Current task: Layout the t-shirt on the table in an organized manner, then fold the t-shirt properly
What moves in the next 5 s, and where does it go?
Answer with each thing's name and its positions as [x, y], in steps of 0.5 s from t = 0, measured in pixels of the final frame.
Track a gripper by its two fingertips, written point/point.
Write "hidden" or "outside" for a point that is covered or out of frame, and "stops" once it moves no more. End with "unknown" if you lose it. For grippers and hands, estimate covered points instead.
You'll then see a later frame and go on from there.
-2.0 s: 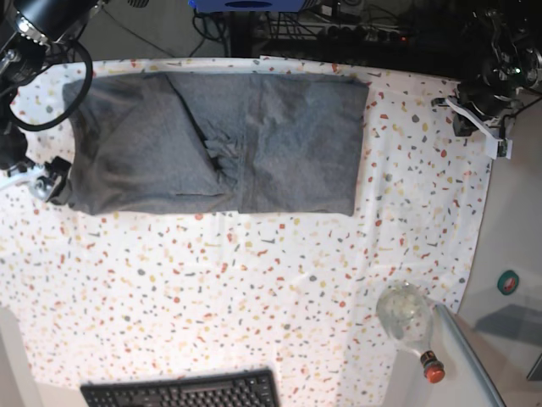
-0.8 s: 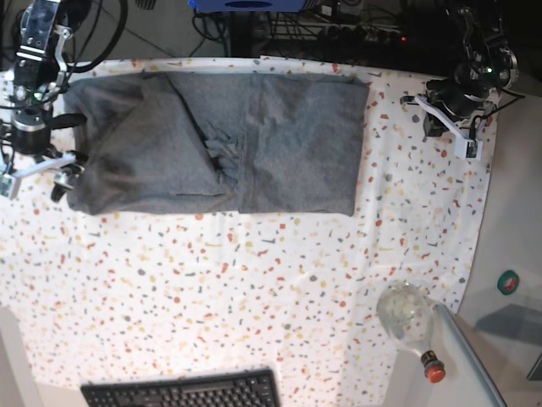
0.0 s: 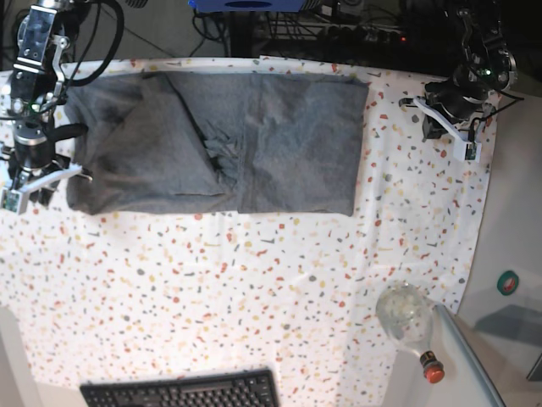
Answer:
grey t-shirt: [217, 142] [217, 142] [217, 142] [217, 142] [217, 142] [217, 142] [204, 150] [186, 161] [189, 162] [230, 163] [235, 162]
robot's left gripper: [427, 134]/[427, 134] [426, 134]/[425, 134] [417, 132]/[417, 132] [401, 127]/[401, 127] [396, 125]/[396, 125] [368, 124]/[368, 124] [351, 140]/[351, 140] [293, 164]/[293, 164] [309, 166]/[309, 166] [332, 161]/[332, 161] [326, 156]/[326, 156]
robot's right gripper: [39, 204]/[32, 201] [18, 192]/[15, 188] [56, 171]/[43, 158] [63, 166]/[52, 152] [86, 162]/[72, 147] [114, 163]/[98, 150] [99, 159]/[98, 158] [70, 176]/[69, 175] [116, 200]/[115, 199] [211, 197]/[210, 197] [248, 190]/[247, 190]

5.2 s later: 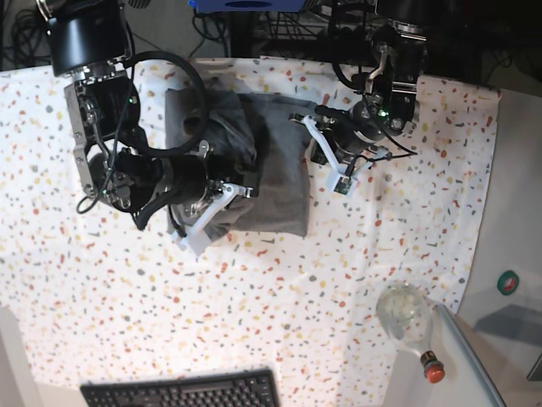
grey t-shirt: [237, 162] [237, 162] [237, 162] [238, 161] [239, 162] [240, 162] [241, 163] [242, 164] [249, 158] [255, 152] [257, 149]
robot's left gripper: [317, 156]/[317, 156] [314, 156]/[314, 156] [316, 156]/[316, 155] [444, 146]/[444, 146] [537, 109]/[537, 109] [530, 104]/[530, 104] [526, 108]/[526, 108] [522, 108]/[522, 108] [522, 111]/[522, 111] [520, 114]/[520, 114] [464, 128]/[464, 128]
robot's right gripper: [253, 192]/[251, 192] [254, 195]/[253, 194] [263, 193]/[256, 191] [265, 186]/[248, 179] [337, 151]/[326, 153] [164, 222]/[164, 222] [213, 199]/[212, 199] [293, 213]/[293, 213] [295, 157]/[294, 157] [308, 121]/[308, 121] [336, 134]/[335, 134]

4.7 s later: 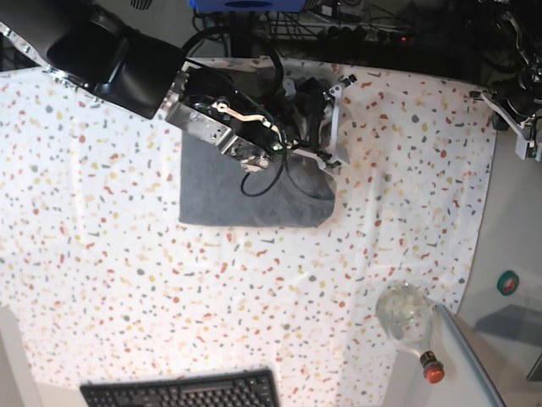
grey t-shirt: [257, 149] [257, 149] [257, 149] [257, 149] [266, 157] [248, 158] [224, 149] [216, 146] [216, 150] stops
robot's left gripper: [498, 122]/[498, 122] [437, 133]/[436, 133] [362, 155]/[320, 144] [315, 161]/[278, 153] [313, 164]/[311, 164] [274, 175]/[273, 173] [224, 190]/[225, 187] [217, 187]/[217, 184] [218, 192]/[218, 189] [217, 215]/[219, 179] [214, 279]/[208, 244]
robot's right gripper: [329, 109]/[329, 109] [305, 177]/[304, 177] [173, 199]/[173, 199] [161, 192]/[161, 192] [133, 194]/[133, 194] [69, 198]/[69, 198] [53, 176]/[53, 176] [42, 164]/[42, 164] stops

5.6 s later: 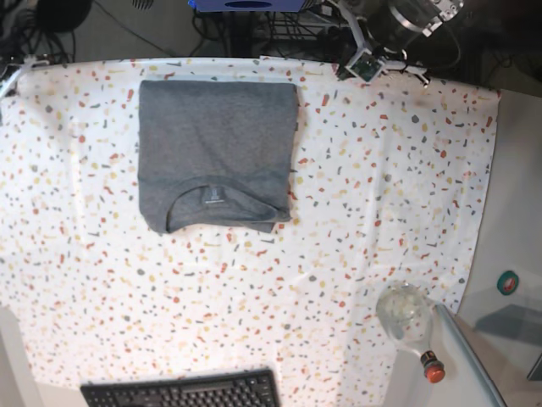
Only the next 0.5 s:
robot's left gripper: [345, 78]/[345, 78] outside
robot's right gripper: [10, 103]/[10, 103] outside

